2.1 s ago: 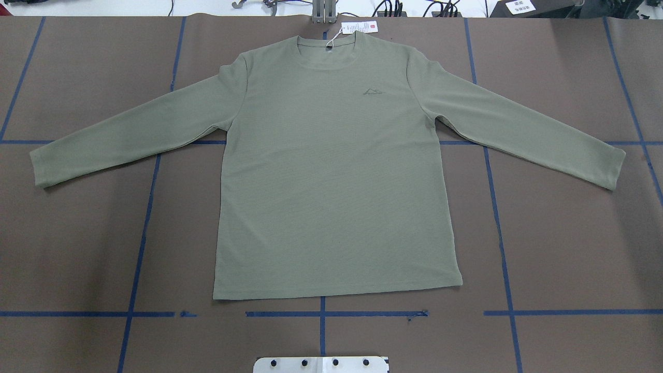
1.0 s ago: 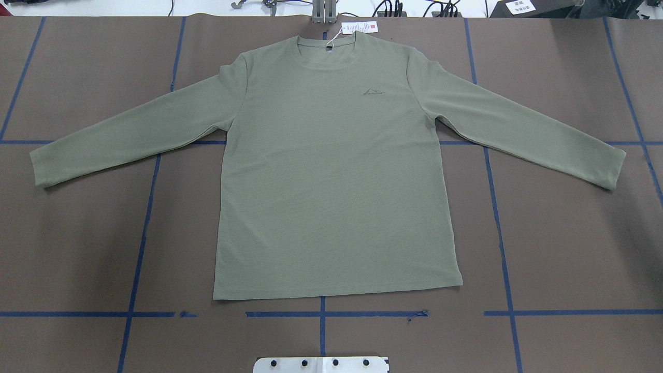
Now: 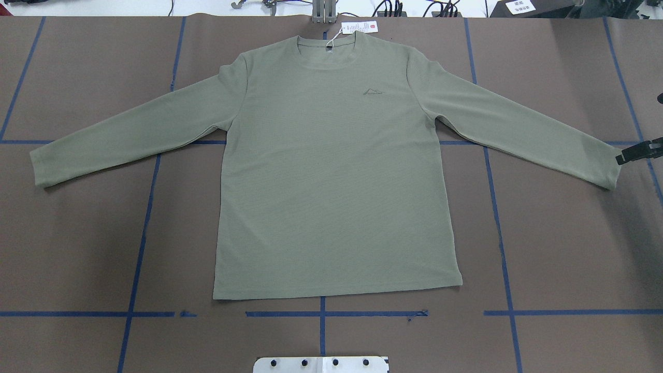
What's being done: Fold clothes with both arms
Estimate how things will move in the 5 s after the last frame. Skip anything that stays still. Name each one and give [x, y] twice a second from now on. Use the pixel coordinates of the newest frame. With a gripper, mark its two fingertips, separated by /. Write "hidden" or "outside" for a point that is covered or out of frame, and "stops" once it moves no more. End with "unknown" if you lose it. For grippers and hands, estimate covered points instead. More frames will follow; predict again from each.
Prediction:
green long-sleeve shirt: [331, 162] [331, 162] [331, 162] [331, 162] [331, 162] [330, 161] [323, 161] [314, 162] [308, 164] stops
robot's right gripper: [620, 161]/[652, 154] [607, 165]/[639, 158] [602, 169]/[633, 162] [603, 170]/[628, 164] [609, 167]/[610, 167] [587, 144]/[588, 144] [519, 80]/[520, 80] [390, 56]/[391, 56] [297, 91]/[298, 90] [263, 116]/[264, 116] [227, 127]/[240, 123]

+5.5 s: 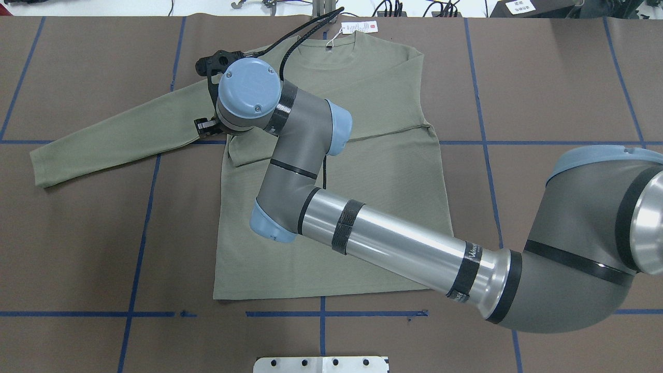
robot's left gripper: outside outside outside/[26, 147] [7, 164]/[45, 154] [18, 165]/[56, 157] [16, 168]/[53, 160] [15, 169]/[53, 161] [22, 169]/[51, 162] [34, 166]/[46, 163] [40, 164]/[43, 163] [56, 161]/[56, 161]
robot's right gripper: [214, 131]/[250, 123] [254, 114]/[296, 109] [385, 93]/[427, 86] [491, 89]/[532, 80] [516, 93]/[556, 84] [517, 94]/[557, 84] [518, 94]/[558, 85] [518, 94]/[558, 85] [519, 95]/[559, 86] [520, 95]/[560, 86] [525, 95]/[566, 86]

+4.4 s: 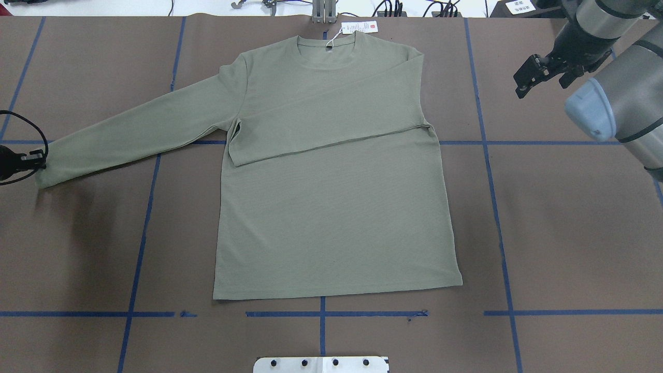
green long-sleeve shirt: [307, 166] [308, 166] [310, 166] [318, 167] [326, 168] [332, 170] stops
robot's left gripper: [38, 165]/[43, 163] [50, 162]/[51, 161] [83, 144]/[84, 143] [164, 110]/[164, 110] [266, 67]/[267, 66] [388, 85]/[389, 85] [419, 115]/[419, 114] [428, 155]/[441, 143] [392, 160]/[426, 136] [314, 164]/[353, 148] [229, 176]/[272, 170]
robot's right gripper: [519, 95]/[560, 86] [524, 95]/[564, 86] [533, 99]/[573, 90] [551, 101]/[592, 94] [590, 112]/[632, 104] [610, 118]/[651, 111] [610, 118]/[651, 112] [605, 117]/[646, 110] [579, 114]/[619, 110] [524, 131]/[563, 131] [469, 191]/[509, 194]

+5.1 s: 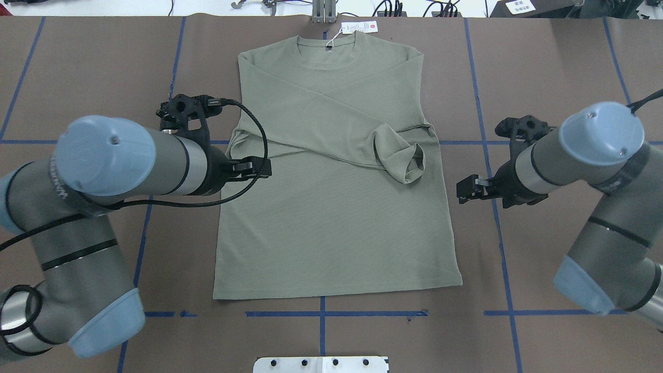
robot's left gripper: [222, 178]/[265, 172] [196, 187]/[240, 183] [195, 187]/[239, 183] [194, 187]/[238, 183] [194, 187]/[238, 183] [194, 186]/[238, 182] [194, 186]/[238, 182] [196, 208]/[238, 200] [211, 277]/[252, 266] [206, 288]/[242, 278] [207, 291]/[232, 285]
robot's right gripper: [463, 200]/[503, 203] [440, 257]/[480, 259] [437, 272]/[476, 272] [437, 275]/[473, 275] [443, 279]/[462, 279] [443, 281]/[459, 281] [448, 280]/[450, 280] [447, 275]/[448, 275] [448, 267]/[450, 267] stops

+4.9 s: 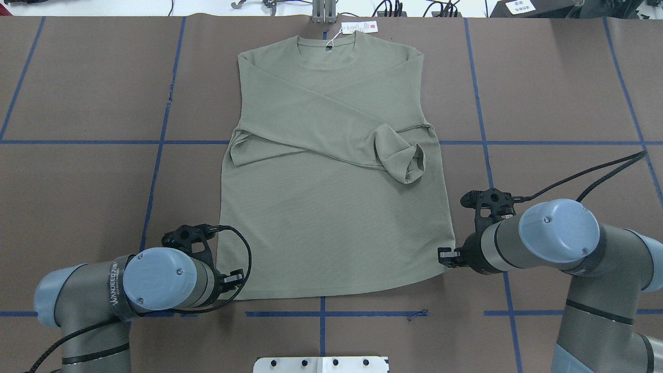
green long-sleeve shirt: [334, 171] [333, 171] [333, 172] [331, 192] [332, 225] [333, 212] [333, 187] [330, 169] [328, 158] stops
robot's left gripper: [205, 291]/[234, 284] [216, 290]/[227, 287] [221, 288]/[222, 288] [204, 314]/[205, 314] [189, 368]/[191, 368] [199, 324]/[201, 324] [187, 238]/[188, 238] [192, 152]/[193, 151] [208, 118]/[209, 117] [211, 117]/[212, 117] [220, 113]/[220, 112]
robot's right gripper: [449, 262]/[451, 262] [451, 261]/[452, 261] [454, 260]/[456, 260] [477, 278]/[478, 278] [500, 324]/[502, 324] [482, 283]/[483, 283] [464, 189]/[466, 189] [434, 105]/[436, 105] [426, 85]/[427, 86] stops

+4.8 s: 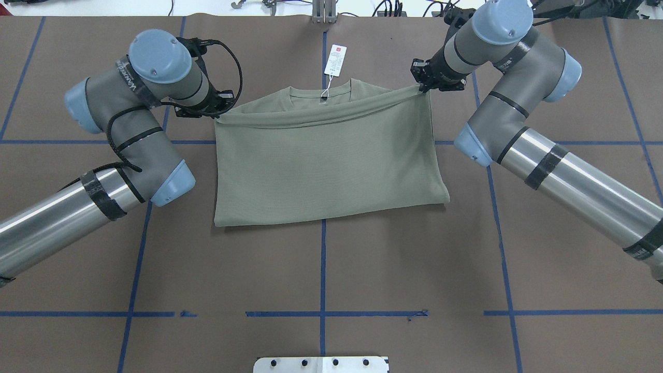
green long-sleeve shirt: [328, 156] [328, 156] [328, 156] [328, 156] [328, 156] [328, 156] [328, 156] [344, 171] [367, 192] [392, 219] [418, 255]
robot's left gripper: [215, 115]/[216, 115] [221, 111]/[222, 111] [220, 110]/[222, 109] [201, 107]/[235, 99] [195, 105]/[233, 96] [192, 107]/[231, 97] [190, 108]/[229, 99] [189, 109]/[229, 100] [191, 109]/[230, 99] [191, 109]/[231, 99] [204, 132]/[244, 123]
robot's right gripper: [422, 88]/[424, 89] [422, 87]/[423, 88] [422, 87]/[424, 88] [407, 98]/[436, 106] [428, 160]/[462, 169] [429, 187]/[463, 194] [419, 188]/[450, 194] [430, 192]/[437, 193] [461, 236]/[461, 236] [484, 343]/[485, 343] outside

